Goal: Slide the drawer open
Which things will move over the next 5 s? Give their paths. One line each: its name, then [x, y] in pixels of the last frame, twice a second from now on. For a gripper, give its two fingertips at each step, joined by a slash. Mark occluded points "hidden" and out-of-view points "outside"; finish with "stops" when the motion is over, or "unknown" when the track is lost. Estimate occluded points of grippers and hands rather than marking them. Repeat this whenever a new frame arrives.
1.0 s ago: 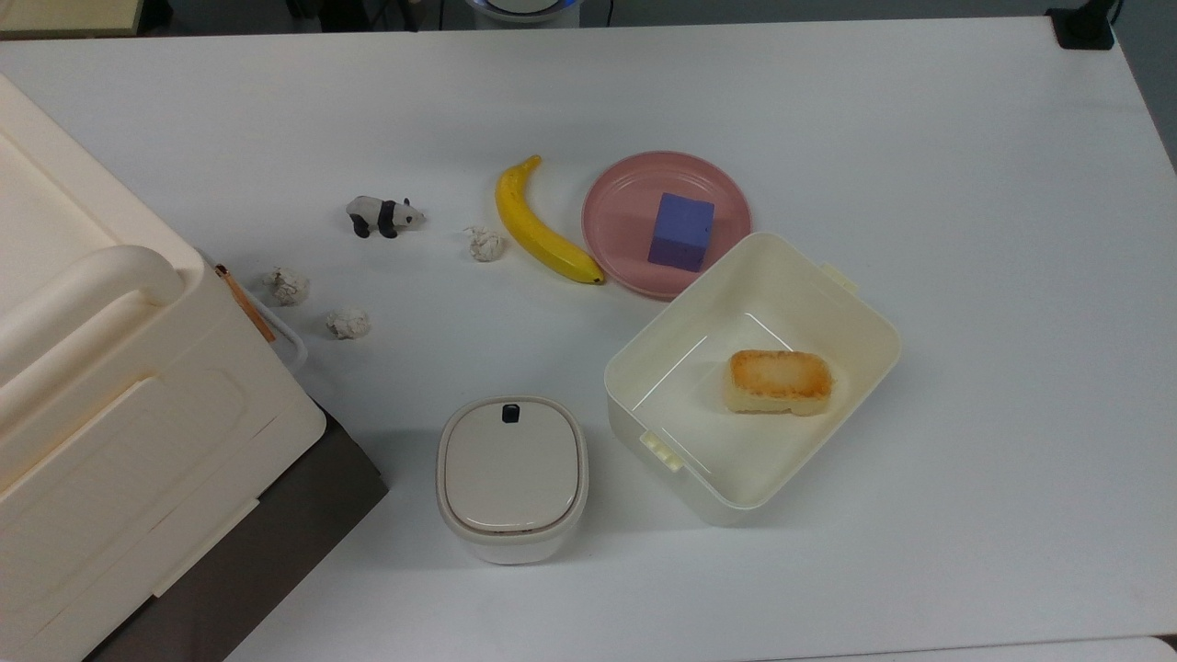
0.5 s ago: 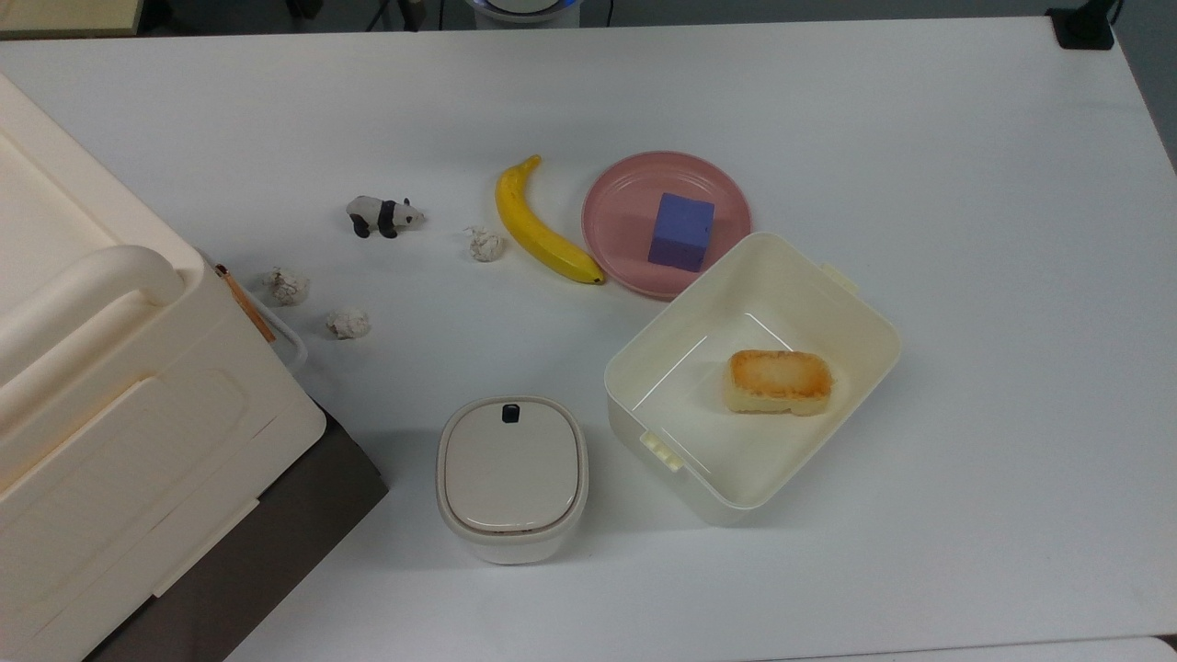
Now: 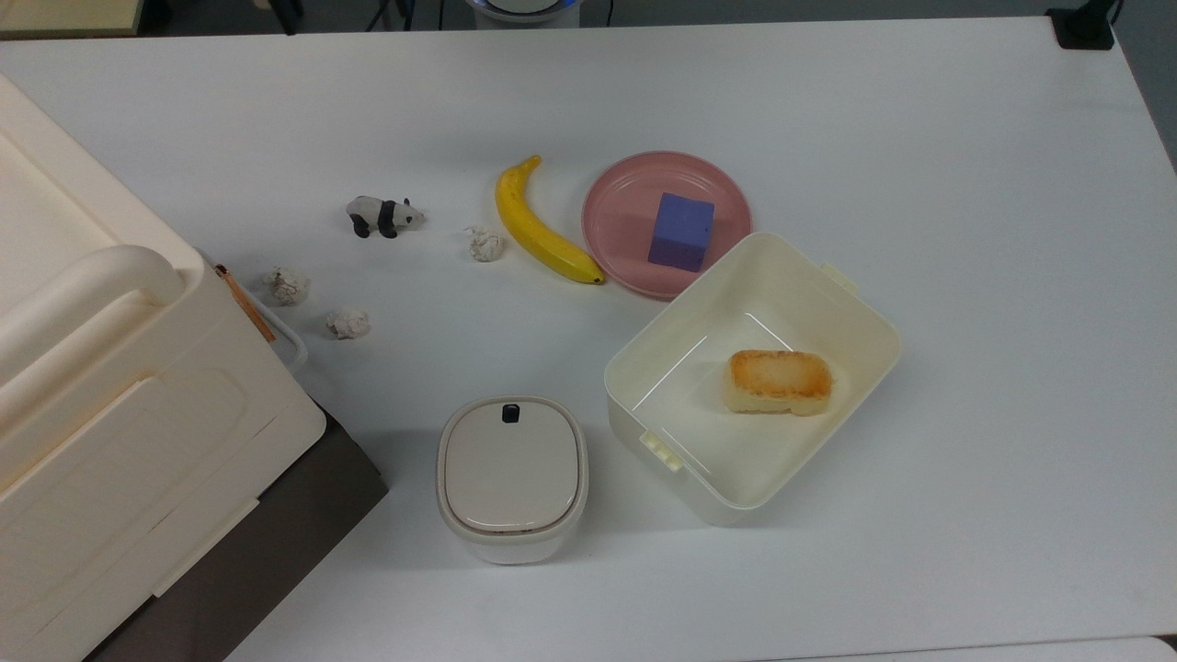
wooden drawer with white handle: [147, 392] [147, 392] [147, 392] [147, 392] [147, 392] [147, 392] [148, 391] [164, 377] [220, 330] [252, 303] [252, 303]
gripper: [294, 29]/[397, 12] [264, 62]/[357, 24] [259, 163]/[349, 130] [242, 252]/[329, 222] [228, 283]/[317, 258] [214, 293]/[302, 268] [248, 312]/[330, 284] [257, 301]/[343, 278] [321, 259]/[406, 240] [364, 232]/[450, 213] [337, 121]/[432, 135]

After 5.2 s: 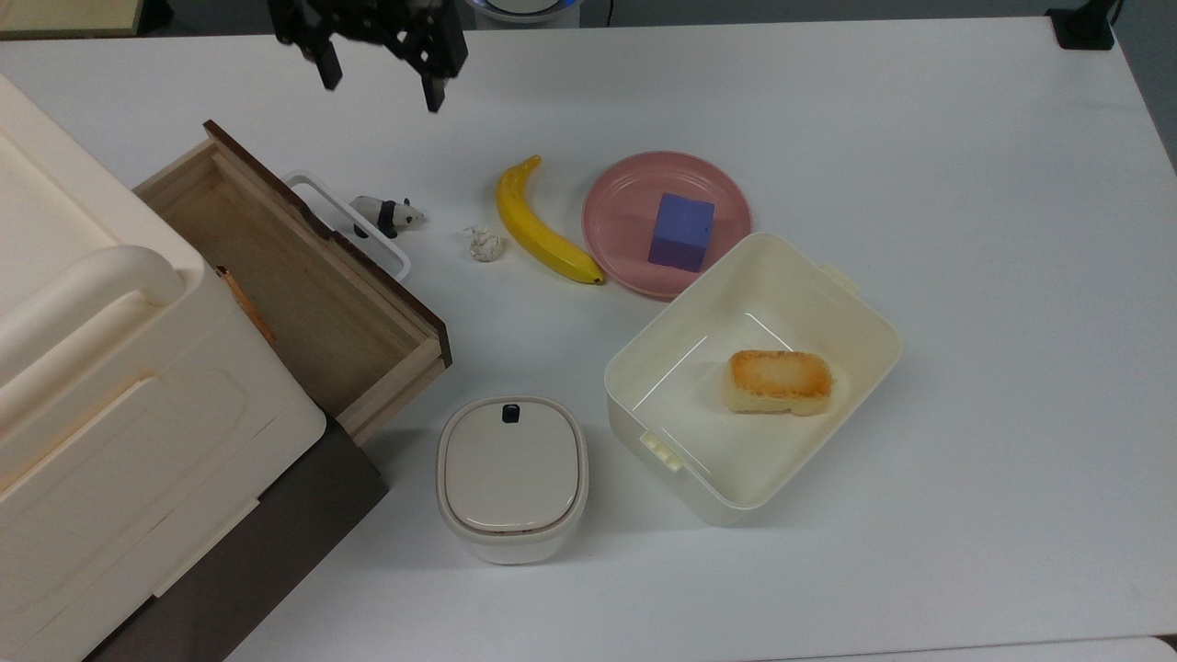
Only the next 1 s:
gripper: [337, 80]/[428, 99] outside/[392, 11] [341, 16]/[429, 41]

